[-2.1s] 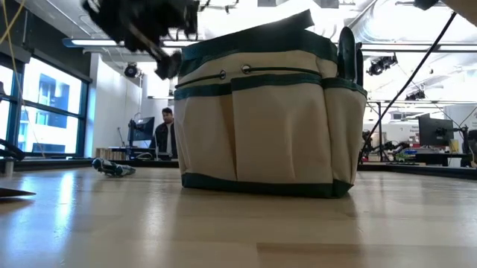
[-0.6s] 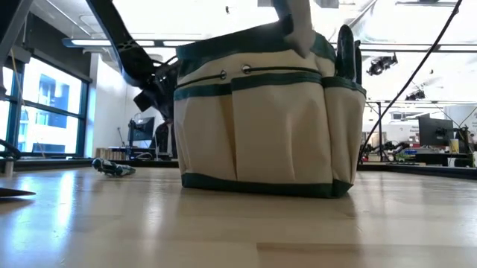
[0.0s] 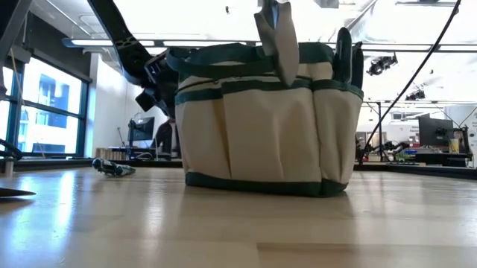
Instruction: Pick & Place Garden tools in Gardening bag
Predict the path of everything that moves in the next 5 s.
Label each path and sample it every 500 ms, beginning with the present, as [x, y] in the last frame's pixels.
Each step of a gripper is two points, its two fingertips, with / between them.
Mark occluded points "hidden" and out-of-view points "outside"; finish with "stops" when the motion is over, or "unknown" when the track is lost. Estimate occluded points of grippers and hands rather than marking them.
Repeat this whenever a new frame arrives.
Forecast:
wooden-handled trowel: [272, 10] [270, 9] [270, 19] [282, 30] [279, 36] [264, 57] [261, 65] [260, 68] [260, 78] [260, 85] [262, 77]
robot's left gripper: [223, 132]/[202, 93] [219, 132]/[198, 92] [217, 135]/[196, 93] [215, 137]/[194, 95] [215, 136]/[193, 95] [212, 139]/[190, 97] [210, 140]/[189, 98] [210, 140]/[189, 98] [207, 142]/[187, 99] stops
robot's right gripper: outside outside outside outside outside [246, 6]/[235, 10] [238, 26]/[219, 36] [232, 32]/[209, 45] [231, 51]/[219, 57] [255, 65]/[244, 72] [250, 12]/[241, 18]

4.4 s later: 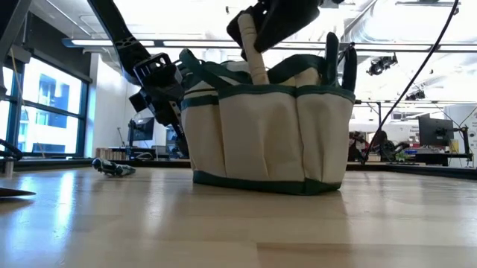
wooden-handled trowel: [260, 86] [262, 78] [263, 70] [264, 68] [264, 69] [264, 69] [263, 78] [261, 88] [263, 87] stops
robot's left gripper: [206, 142]/[185, 100] [207, 142]/[185, 100] [207, 142]/[185, 100] [207, 142]/[185, 100] [207, 142]/[185, 100] [219, 116]/[202, 88] [209, 88]/[195, 66] [204, 93]/[190, 70] [205, 84]/[190, 61] [152, 51]/[130, 20] [107, 91]/[60, 71]
robot's right gripper: [254, 66]/[243, 73] [248, 12]/[239, 18] [254, 42]/[246, 47] [260, 46]/[251, 56] [253, 62]/[250, 64] outside [245, 25]/[240, 34] [251, 51]/[247, 58] [260, 10]/[258, 16] outside outside

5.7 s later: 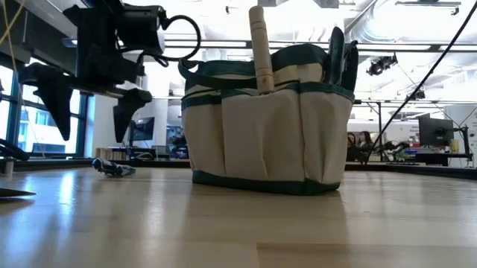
robot's left gripper: [119, 142]/[68, 140] [125, 154]/[75, 152] [130, 169]/[86, 174] [128, 182]/[81, 184] [124, 181]/[77, 184] [122, 181]/[71, 183] [122, 180]/[69, 181] [120, 190]/[67, 188] [117, 191]/[80, 190] [116, 191]/[87, 191] [129, 177]/[103, 177]

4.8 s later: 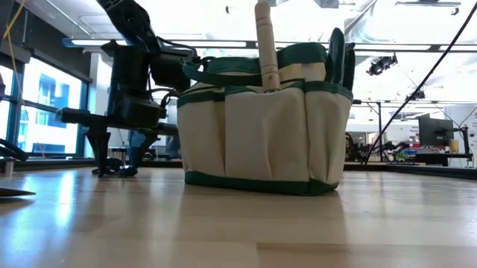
beige and green gardening bag: [265, 120] [265, 120] [267, 120] [267, 120] [266, 120] [266, 120] [265, 120] [265, 120] [265, 120] [267, 118] [281, 108]
wooden-handled trowel: [271, 83] [271, 83] [270, 83] [270, 83] [270, 83] [269, 83] [269, 83] [269, 83] [269, 84] [277, 83] [314, 76]
pruning shears with wrist strap: [115, 168] [115, 168] [113, 162] [111, 161] [114, 143] [117, 120] [120, 97] [135, 71] [154, 44] [168, 22] [166, 22]
dark green-handled clippers: [338, 82] [338, 82] [338, 82] [338, 82] [338, 82] [338, 82] [338, 82] [338, 82] [337, 83] [341, 84] [363, 87]
robot's left gripper: [127, 180]/[100, 180] [115, 190]/[88, 188] [132, 171]/[112, 169] [120, 161]/[104, 158] [114, 171]/[108, 170] [105, 158]/[100, 157] [112, 112]/[107, 109] [166, 28]/[161, 24] [177, 5]/[171, 0] [175, 5]/[170, 1] [171, 4]/outside
robot's right gripper: outside outside outside outside outside outside outside outside [338, 65]/[322, 71] [324, 45]/[309, 52] [319, 86]/[306, 91]

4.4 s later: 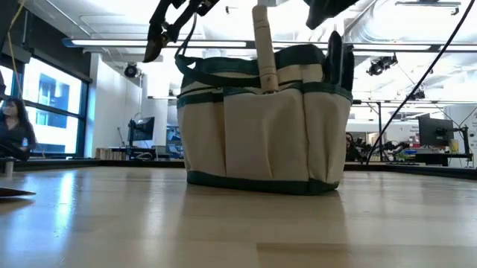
beige and green gardening bag: [265, 121] [278, 110] [292, 99] [294, 98] [304, 107] [325, 108] [353, 109] [362, 107] [372, 105] stops
wooden-handled trowel: [269, 84] [306, 78] [344, 71] [358, 71] [344, 67] [353, 59] [398, 56] [422, 53] [437, 53] stops
pruning shears with wrist strap: [168, 22] [167, 22] [165, 22] [165, 21] [158, 32] [156, 38] [158, 39] [159, 39] [160, 39] [162, 39] hidden
dark green-handled clippers: [337, 83] [359, 86] [380, 89] [385, 86] [381, 77] [401, 67] hidden hidden hidden hidden hidden
robot's left gripper: [176, 5]/[171, 1] [174, 5]/[168, 0] [170, 4]/outside outside outside [162, 19]/[155, 14] [166, 18]/[159, 13] [168, 18]/[161, 13] [169, 18]/[162, 13] [171, 18]/[164, 13] [174, 9]/[166, 3]
robot's right gripper: [321, 40]/[306, 47] [318, 86]/[303, 90] [353, 98]/[353, 99] [377, 105]/[377, 105] [360, 84]/[359, 84] [396, 79]/[396, 79] [413, 67]/[406, 70] [419, 87]/[408, 87] [401, 91]/[389, 92] [412, 90]/[385, 91] [391, 37]/[366, 46]

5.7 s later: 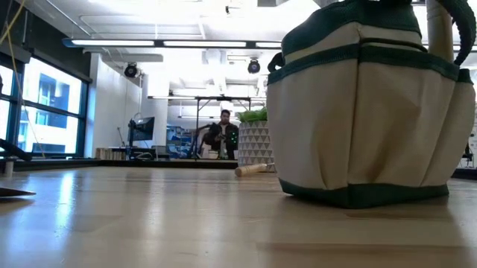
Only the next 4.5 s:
pruning shears with wrist strap: hidden [218, 4] [227, 7] [228, 9] [228, 12] [236, 3] hidden hidden hidden hidden

